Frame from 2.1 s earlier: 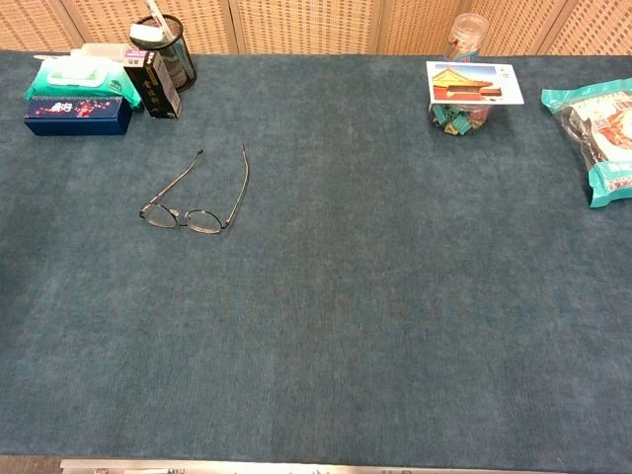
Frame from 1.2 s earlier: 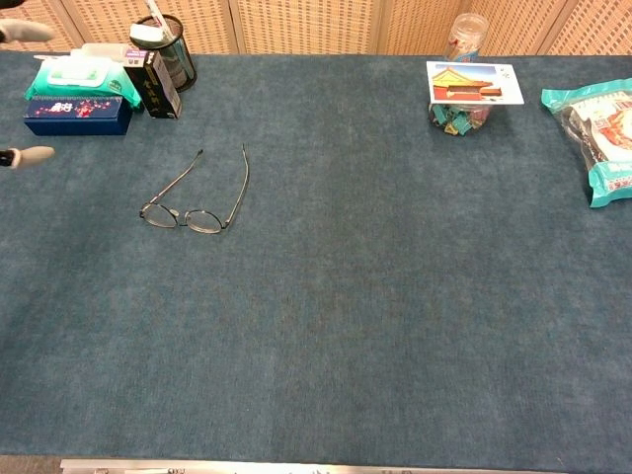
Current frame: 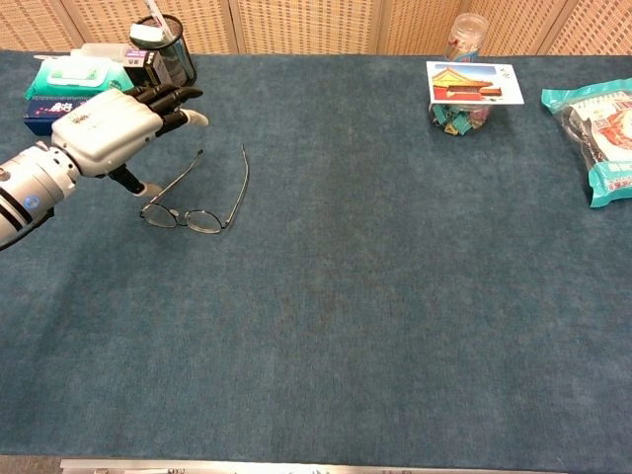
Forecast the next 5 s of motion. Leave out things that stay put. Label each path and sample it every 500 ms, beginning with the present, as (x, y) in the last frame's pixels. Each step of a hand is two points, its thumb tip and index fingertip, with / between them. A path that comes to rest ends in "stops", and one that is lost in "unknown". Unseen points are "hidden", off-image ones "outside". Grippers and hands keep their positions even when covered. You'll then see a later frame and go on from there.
thin-framed eyeglasses: (196, 201) (196, 201) (177, 201) (170, 208) (168, 214) (168, 227) (167, 242) stops
white and black robot hand: (160, 192)/(206, 122) (165, 196)/(212, 130) (144, 219)/(197, 156) (126, 250)/(182, 184) (120, 264)/(176, 194) (99, 266)/(152, 183) (60, 200)/(94, 104) (36, 175)/(57, 80) (85, 188)/(106, 93) (104, 209)/(134, 119) (113, 207)/(143, 117)

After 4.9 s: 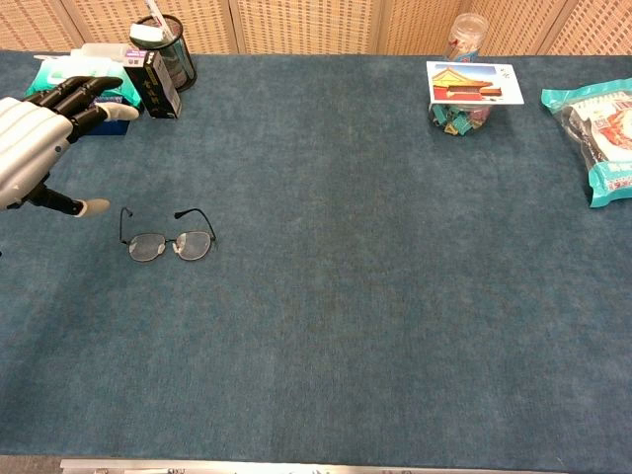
white and black robot hand: (108, 204)/(137, 115) (136, 216)/(166, 128) (125, 227)/(160, 144) (125, 207)/(158, 135) (140, 199)/(173, 131) (168, 211)/(201, 146) (188, 229)/(222, 167) (205, 237)/(239, 177) (213, 242)/(247, 185) (162, 204)/(189, 138) (123, 179)/(149, 96)

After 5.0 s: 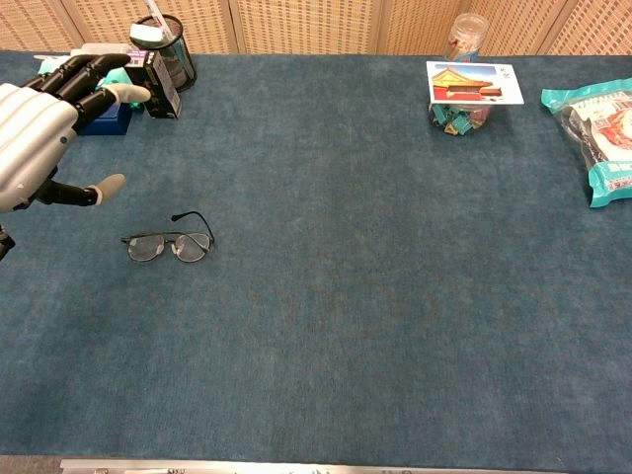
white and black robot hand: (123, 179)/(149, 96) (187, 201)/(222, 117) (216, 209)/(253, 130) (203, 204)/(235, 129) (174, 205)/(199, 133) (161, 214)/(183, 146) (160, 229)/(184, 164) (163, 239)/(186, 177) (149, 225)/(170, 159) (57, 191)/(70, 105) outside

